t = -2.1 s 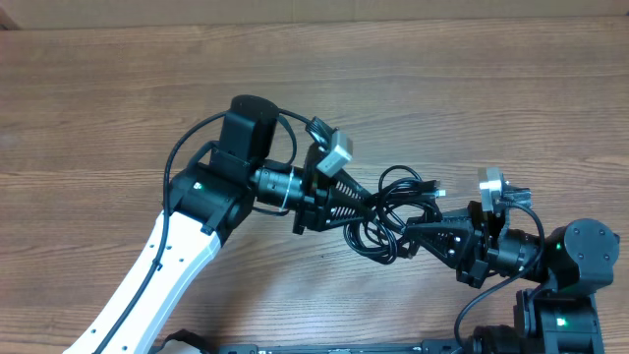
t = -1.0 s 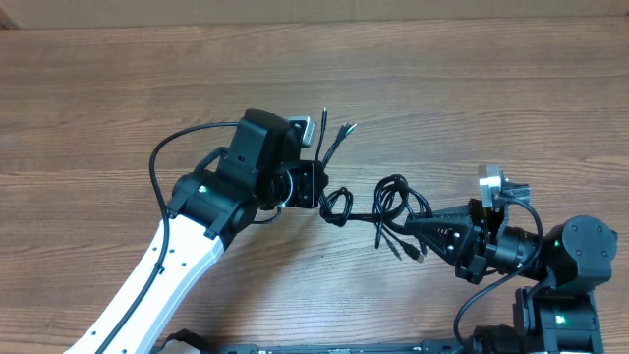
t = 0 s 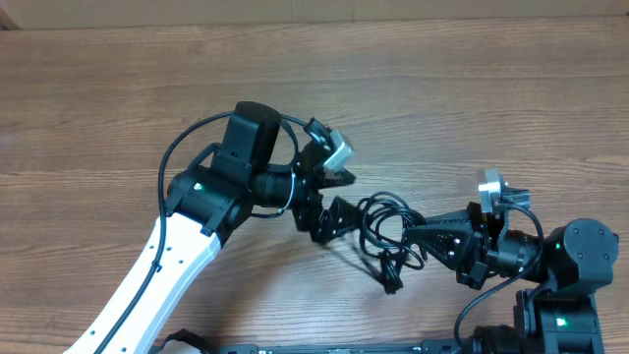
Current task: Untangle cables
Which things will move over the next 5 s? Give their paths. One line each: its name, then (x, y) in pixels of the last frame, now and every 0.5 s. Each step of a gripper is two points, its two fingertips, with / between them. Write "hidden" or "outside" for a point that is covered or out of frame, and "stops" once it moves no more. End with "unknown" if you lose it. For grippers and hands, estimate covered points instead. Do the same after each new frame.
black cable bundle: (388, 239) (385, 239) (383, 238) (385, 237) (385, 233) (378, 222) (374, 202) (380, 198) (380, 204) (383, 212) (383, 213)
robot's left gripper: (356, 183)/(373, 221) (370, 193)/(372, 240) (335, 166)/(353, 201) (366, 189)/(363, 239) (388, 218)/(384, 243) (385, 212)/(385, 213) (372, 176)/(372, 177) (378, 186)/(378, 187) (375, 183)/(375, 183) (348, 148)/(352, 190) (382, 189)/(377, 229)
robot's right gripper: (406, 226)/(406, 226) (406, 226)/(406, 226) (406, 225)/(406, 225) (406, 225)/(406, 225) (406, 226)/(407, 225) (404, 243)/(410, 204) (400, 239)/(413, 202) (400, 239)/(413, 203) (406, 220)/(406, 220) (408, 215)/(408, 214) (410, 213)/(410, 213)

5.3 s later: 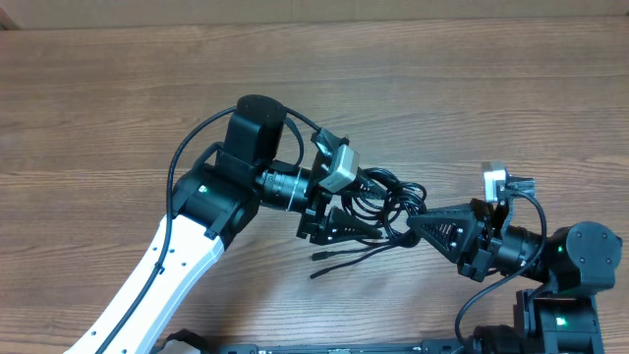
black cable bundle: (382, 213) (382, 221) (382, 220) (386, 206) (390, 196) (394, 185) (392, 191) (388, 207) (383, 223) stops
robot's left gripper: (386, 199)/(381, 234) (396, 220)/(391, 243) (394, 222)/(394, 223) (394, 202)/(394, 202) (397, 197)/(397, 197) (399, 173)/(399, 173) (393, 174)/(393, 174) (383, 217)/(383, 217) (389, 221)/(389, 221) (392, 213)/(392, 214) (392, 211)/(392, 212)
robot's right gripper: (409, 217)/(409, 217) (409, 221)/(409, 221) (407, 241)/(408, 208) (405, 238)/(408, 212) (407, 221)/(407, 221) (408, 214)/(408, 214) (404, 235)/(408, 210) (403, 235)/(409, 209) (403, 248)/(405, 220) (404, 242)/(404, 242) (404, 251)/(403, 233)

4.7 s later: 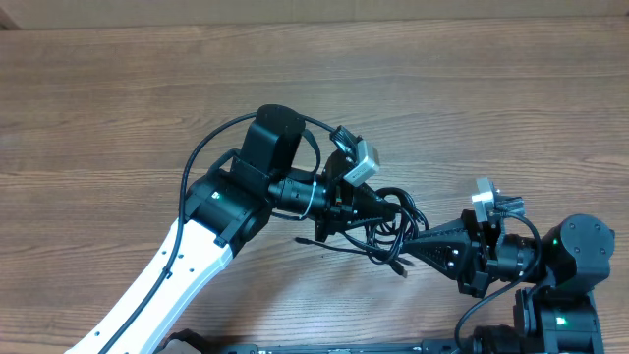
black cable bundle: (388, 229) (382, 225) (398, 230) (409, 227) (410, 221) (415, 217) (419, 212) (418, 214) (418, 214) (417, 213) (408, 209)
robot's left gripper: (392, 213)/(392, 213) (395, 215)/(395, 215) (394, 199)/(404, 229) (380, 198)/(401, 240) (383, 205)/(403, 246) (388, 207)/(410, 240) (385, 207)/(400, 222) (375, 194)/(393, 206) (383, 198)/(403, 213) (386, 186)/(409, 204) (412, 197)/(412, 197)
robot's right gripper: (404, 242)/(404, 242) (404, 258)/(403, 228) (403, 242)/(403, 242) (403, 239)/(403, 239) (409, 214)/(409, 214) (409, 214)/(409, 214) (410, 211)/(410, 211) (408, 217)/(408, 217) stops

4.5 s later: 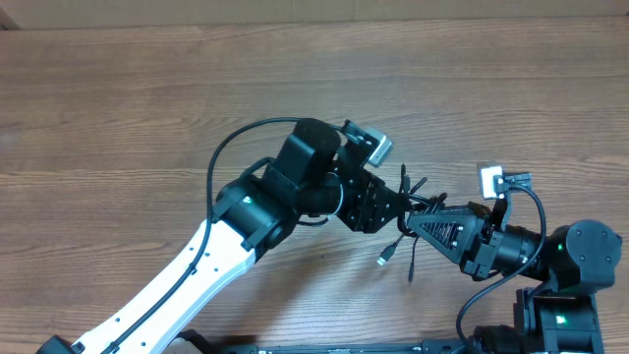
black cable bundle: (417, 213) (408, 209) (399, 205) (377, 182) (357, 158) (388, 183) (406, 194) (394, 188) (393, 180) (399, 172) (415, 177)
robot's left gripper: (386, 186)/(409, 204) (412, 197)/(412, 197) (380, 172)/(381, 172) (353, 150)/(353, 150) (336, 139)/(336, 139) (378, 170)/(378, 170) (394, 184)/(394, 184) (393, 184)/(393, 184) (368, 166)/(368, 166) (369, 165)/(369, 165) (406, 178)/(406, 178)
robot's right gripper: (408, 219)/(408, 219) (408, 222)/(408, 222) (407, 228)/(407, 228) (407, 248)/(407, 248) (411, 271)/(403, 236) (408, 250)/(401, 223) (404, 217)/(403, 196) (401, 197)/(401, 188) (402, 192)/(404, 185) (417, 190)/(433, 190) (417, 190)/(426, 186)

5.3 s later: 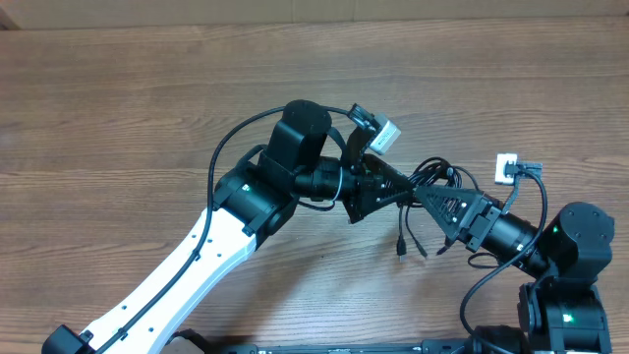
black cable bundle: (432, 192) (434, 197) (430, 197) (371, 183) (388, 190) (400, 199) (404, 207) (401, 220) (396, 234) (384, 238) (372, 245)
robot's left gripper: (415, 188)/(415, 188) (418, 195)/(418, 196) (414, 193)/(414, 193) (365, 173)/(365, 173) (375, 176)/(376, 177) (402, 208)/(402, 208) (412, 195)/(412, 195) (414, 191)/(414, 192) (402, 204)/(402, 204) (392, 206)/(392, 206) (379, 212)/(379, 212)
robot's right gripper: (418, 191)/(424, 188) (421, 187)/(424, 186) (422, 187)/(422, 187) (414, 200)/(414, 200) (410, 208)/(416, 199) (416, 198)/(428, 197) (426, 202)/(441, 204) (427, 205)/(445, 207) (426, 206)/(446, 208) (423, 206)/(449, 208) (421, 206)/(451, 209)

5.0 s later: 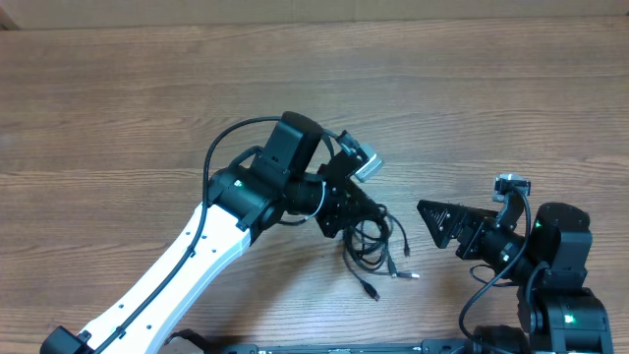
robot's left gripper: (379, 212)/(379, 212) (328, 201)/(363, 232) (317, 205)/(354, 234) (313, 237)/(353, 254) (324, 251)/(342, 255) (330, 247)/(364, 252) (328, 247)/(370, 247) (315, 240)/(358, 234) (314, 236)/(347, 233) (312, 240)/(353, 241) (310, 239)/(354, 245)
robot's right gripper: (421, 206)/(451, 209) (423, 205)/(457, 210) (428, 204)/(464, 212) stops

